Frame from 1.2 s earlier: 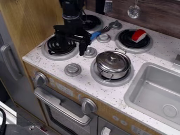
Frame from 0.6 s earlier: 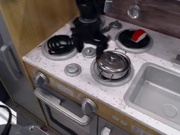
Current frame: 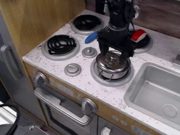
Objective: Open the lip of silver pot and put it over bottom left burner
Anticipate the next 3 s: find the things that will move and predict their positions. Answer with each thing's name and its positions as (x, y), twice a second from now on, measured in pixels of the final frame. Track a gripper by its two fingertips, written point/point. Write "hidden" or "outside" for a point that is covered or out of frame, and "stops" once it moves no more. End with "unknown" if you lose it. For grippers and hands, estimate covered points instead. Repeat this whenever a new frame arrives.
silver pot lid: (113, 61) (113, 61) (115, 62) (114, 56) (100, 36) (84, 39) (69, 43)
black robot gripper: (103, 55)/(122, 64) (107, 61)/(123, 69) (111, 61)/(119, 65) (111, 55)/(117, 59) (96, 35)/(102, 37) (81, 39)/(86, 40) (66, 42)/(71, 43)

